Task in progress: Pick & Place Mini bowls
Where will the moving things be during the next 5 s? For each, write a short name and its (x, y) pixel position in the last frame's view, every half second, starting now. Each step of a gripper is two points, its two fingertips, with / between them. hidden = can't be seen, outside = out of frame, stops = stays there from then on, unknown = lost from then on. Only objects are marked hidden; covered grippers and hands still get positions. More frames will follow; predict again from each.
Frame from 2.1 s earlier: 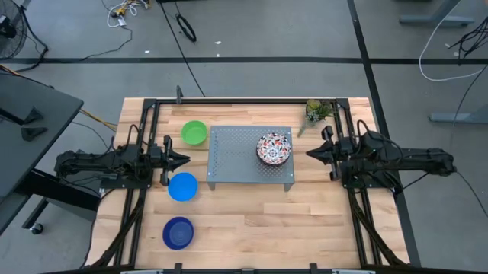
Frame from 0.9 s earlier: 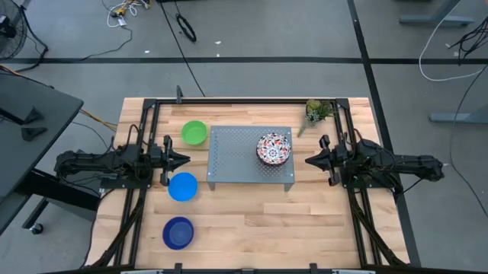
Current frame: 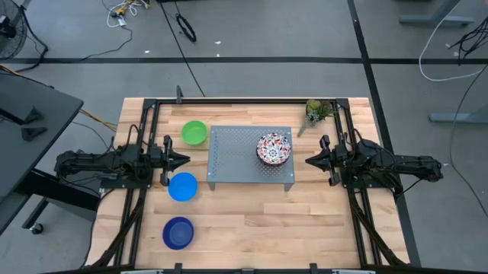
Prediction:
robot's right gripper: (306, 162)/(306, 161) (306, 162)/(306, 161) (309, 158)/(309, 158) (318, 149)/(318, 149) (336, 142)/(336, 142) (356, 136)/(356, 136) (366, 138)/(366, 138) stops

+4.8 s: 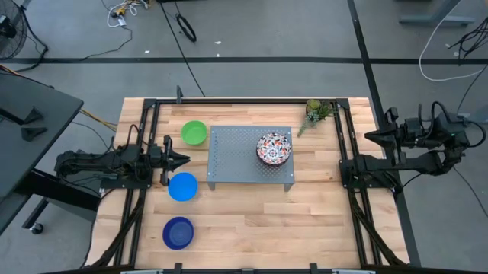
robot's left gripper: (190, 158)/(190, 160) (190, 158)/(190, 160) (190, 158)/(190, 160) (190, 158)/(190, 160) (181, 150)/(180, 152) (140, 145)/(140, 146) (95, 121)/(95, 121) (93, 109)/(93, 109) (98, 87)/(98, 87) (146, 92)/(146, 92) (169, 101)/(169, 101)

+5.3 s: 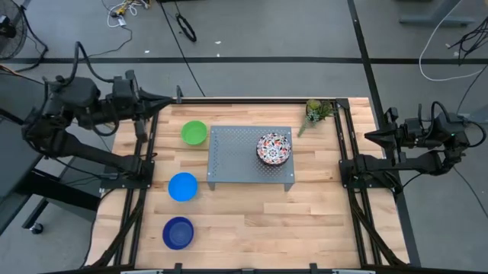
robot's left gripper: (174, 100)/(174, 100) (175, 91)/(175, 91) (158, 69)/(158, 70) (161, 67)/(161, 67) (168, 68)/(168, 68) (178, 84)/(178, 84) (181, 105)/(181, 105) (180, 107)/(180, 107) (180, 111)/(180, 111) (183, 122)/(183, 123) (185, 127)/(185, 129)

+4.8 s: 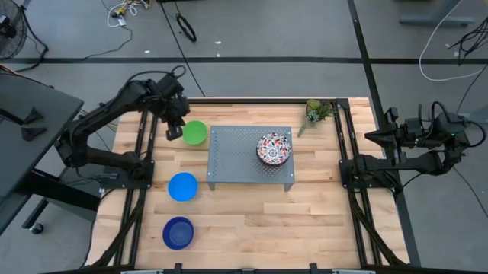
robot's left gripper: (185, 125)/(185, 125) (185, 130)/(185, 137) (187, 136)/(186, 146) (191, 137)/(191, 146) (197, 136)/(196, 146) (198, 136)/(198, 146) (197, 137)/(197, 147) (198, 141)/(198, 146) (195, 145)/(195, 146) (195, 146)/(195, 146) (192, 139)/(192, 139)

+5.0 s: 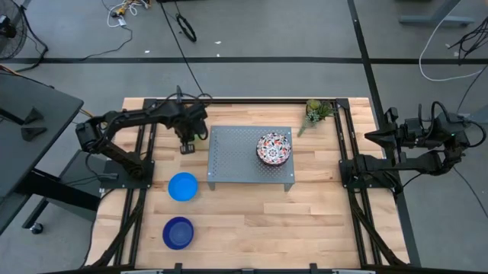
green mini bowl: (194, 126) (191, 110) (190, 103) (205, 119) (220, 136) (231, 147) (235, 150) (237, 149) (236, 147) stops
robot's left gripper: (192, 139)/(192, 139) (190, 125)/(191, 125) (191, 117)/(191, 118) (201, 124)/(201, 124) (212, 147)/(211, 147) (221, 160)/(221, 160) (223, 160)/(223, 160) (224, 159)/(224, 159) (223, 156)/(222, 156) stops

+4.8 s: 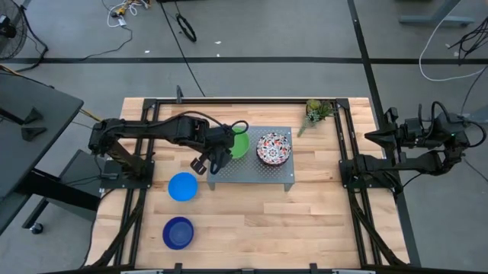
green mini bowl: (236, 143) (236, 143) (236, 143) (233, 138) (229, 139) (226, 140) (226, 143) stops
robot's left gripper: (224, 154)/(224, 155) (224, 155)/(223, 155) (224, 155)/(224, 155) (222, 150)/(222, 150) (220, 148)/(220, 148) (216, 152)/(216, 152) (217, 158)/(217, 158) stops

